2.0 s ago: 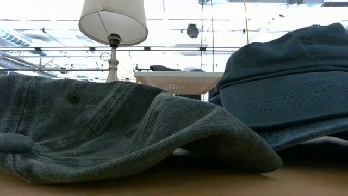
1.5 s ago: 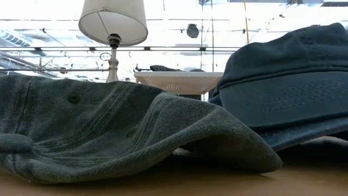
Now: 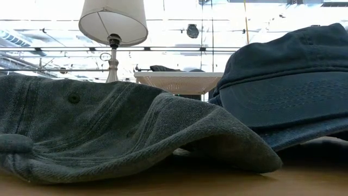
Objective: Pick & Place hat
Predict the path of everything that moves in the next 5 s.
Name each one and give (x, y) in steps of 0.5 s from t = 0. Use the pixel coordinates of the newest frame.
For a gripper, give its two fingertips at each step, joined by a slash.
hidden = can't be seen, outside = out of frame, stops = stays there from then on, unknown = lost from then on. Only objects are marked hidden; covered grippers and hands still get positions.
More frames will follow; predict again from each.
dark green cap: hidden hidden hidden hidden hidden hidden (188, 0) (189, 1) (203, 1) (229, 1) (215, 5)

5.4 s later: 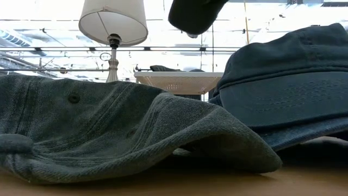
dark green cap: (198, 8) (191, 26) (184, 43) (181, 52) (182, 56) (182, 59) stops
robot's right gripper: outside outside (185, 21)/(185, 21) (183, 32)/(184, 32) (182, 38)/(182, 38) (186, 55)/(186, 55) (181, 63)/(181, 63) (178, 63)/(180, 60) (178, 44)/(183, 41) outside/(194, 1) outside

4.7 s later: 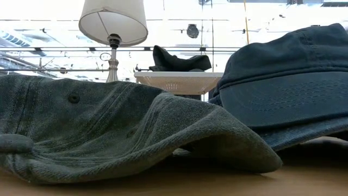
faded grey-green cap: (122, 128) (122, 128) (122, 128) (122, 128) (122, 128) (122, 128) (122, 128) (120, 125) (115, 126) (113, 137) (113, 125)
robot's left gripper: outside outside outside outside (168, 23)/(160, 3) (170, 64)/(164, 49) (166, 94)/(159, 82) (161, 115)/(155, 107) (146, 125)/(137, 113) (138, 118)/(133, 109) (140, 99)/(139, 99)

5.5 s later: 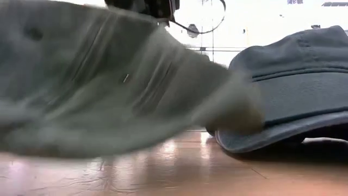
faded grey-green cap: (109, 82) (152, 11) hidden hidden hidden hidden hidden hidden hidden hidden hidden
robot's left gripper: (133, 32)/(133, 32) outside outside outside outside outside outside outside outside outside outside

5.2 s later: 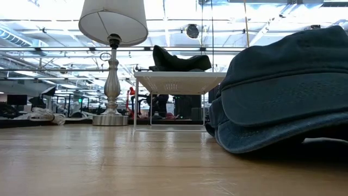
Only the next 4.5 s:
dark green cap: (181, 61) (181, 61) (181, 61) (181, 61) (181, 61) (179, 61) (178, 62) (176, 64) stops
faded grey-green cap: hidden (208, 1) (201, 8) (189, 25) (182, 42) (182, 49) (185, 55) (187, 60) stops
robot's right gripper: outside outside outside outside (185, 18)/(185, 17) (181, 29)/(181, 29) (183, 45)/(183, 45) (181, 62)/(181, 62) (180, 66)/(181, 64) (179, 53)/(181, 48)

